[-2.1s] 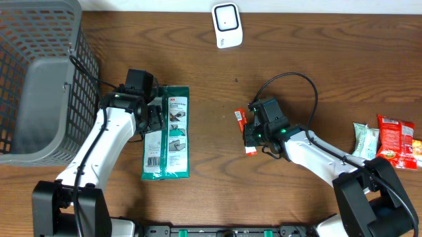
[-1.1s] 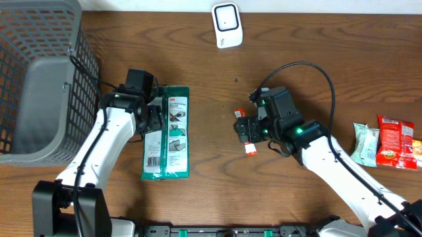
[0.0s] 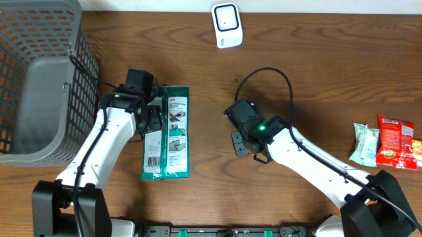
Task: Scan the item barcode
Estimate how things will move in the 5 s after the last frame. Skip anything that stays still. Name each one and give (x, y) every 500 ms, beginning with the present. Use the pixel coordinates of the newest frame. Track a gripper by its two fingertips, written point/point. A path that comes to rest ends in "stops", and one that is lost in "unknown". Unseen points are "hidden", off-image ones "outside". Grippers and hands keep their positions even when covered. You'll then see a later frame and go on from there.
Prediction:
robot's right gripper: (242, 143)/(251, 141) (243, 148)/(252, 146) (240, 145)/(249, 142) (237, 137)/(245, 135) (238, 138)/(245, 137) (239, 138)/(245, 138) (241, 142)/(248, 141) (239, 143)/(246, 142) stops

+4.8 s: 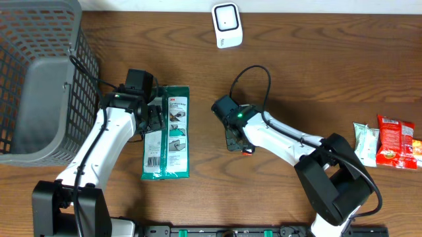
red stick sachet: (244, 132) (234, 124) (231, 128) stops
robot's right gripper: (243, 143)/(243, 143) (235, 133)/(235, 133) (231, 122)/(237, 123) (227, 131)/(235, 132) (228, 136)/(232, 137) (228, 129)/(238, 130) (223, 135)/(235, 135) stops

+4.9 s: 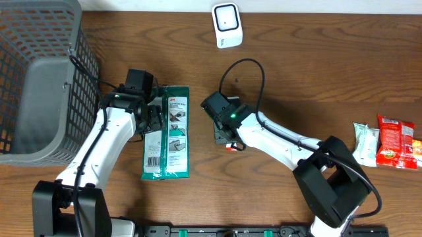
red stick sachet: (231, 128) (231, 128) (231, 128) (229, 129) (228, 125) (231, 109) (232, 78) (220, 4) (222, 20) (226, 32) (226, 33)
robot's right gripper: (225, 134)/(235, 133) (225, 136)/(229, 136) (226, 137)/(230, 137) (225, 139)/(232, 138) (230, 142)/(230, 142) (233, 122)/(233, 122) (233, 90)/(233, 90) (222, 5)/(222, 5) (220, 32)/(220, 32) (224, 41)/(224, 41) (224, 44)/(224, 44)

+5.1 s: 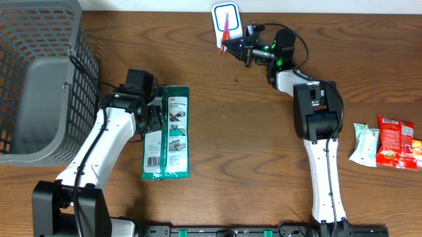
red stick sachet: (226, 34) (226, 32) (242, 7) (251, 20) (278, 55) (335, 99) (345, 116) (340, 122) (335, 128) (336, 132) (342, 134)
robot's right gripper: (224, 44)/(224, 44) (224, 42)/(224, 42) (239, 20)/(239, 20) (244, 1)/(244, 1) (280, 73)/(280, 73) (333, 112)/(333, 112) (341, 127)/(350, 129) (321, 120)/(353, 130) (316, 122)/(317, 123) (332, 137)/(332, 137) (300, 115)/(307, 118)

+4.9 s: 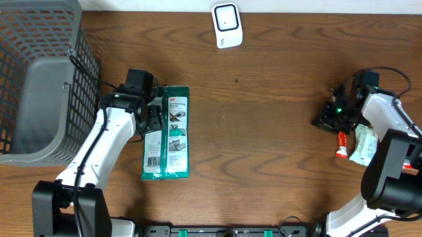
green and white 3M package: (166, 132) (166, 132) (166, 132) (166, 132) (172, 133) (189, 134) (208, 135) (214, 137) (213, 138) (212, 138) (224, 126)
robot's left gripper: (128, 130)/(155, 123) (124, 129)/(152, 123) (127, 129)/(148, 124) (141, 130)/(142, 130) (144, 136)/(146, 136) (165, 139)/(167, 139) (182, 141)/(185, 140) (191, 142)/(195, 142) (192, 141)/(196, 140) (160, 123)/(168, 123) (116, 125)/(128, 120)
robot's right gripper: (311, 121)/(315, 124) (256, 108)/(273, 114) (233, 116)/(250, 116) (233, 116)/(250, 116) (235, 116)/(252, 115) (236, 115)/(252, 117) (225, 133)/(242, 134) (213, 140)/(224, 140) (211, 143)/(211, 143) (211, 143)/(211, 143) (223, 137)/(223, 137)

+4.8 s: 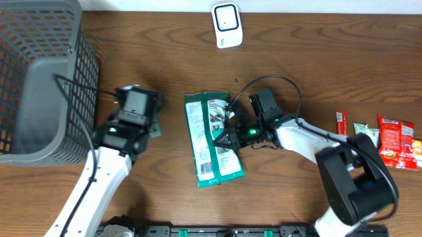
green and white 3M package: (214, 139) (239, 105) (265, 72) (272, 41) hidden (222, 2) (212, 7) (209, 7) hidden (324, 65) (318, 81)
robot's left gripper: (132, 123)/(142, 120) (104, 129)/(131, 117) stops
robot's right gripper: (214, 143)/(214, 143) (237, 134)/(237, 134) (262, 89)/(262, 89) (259, 32)/(259, 32) (227, 6)/(227, 6) outside (209, 16)/(209, 16) (205, 22)/(205, 22) outside (313, 43)/(313, 43) (315, 101)/(315, 101)

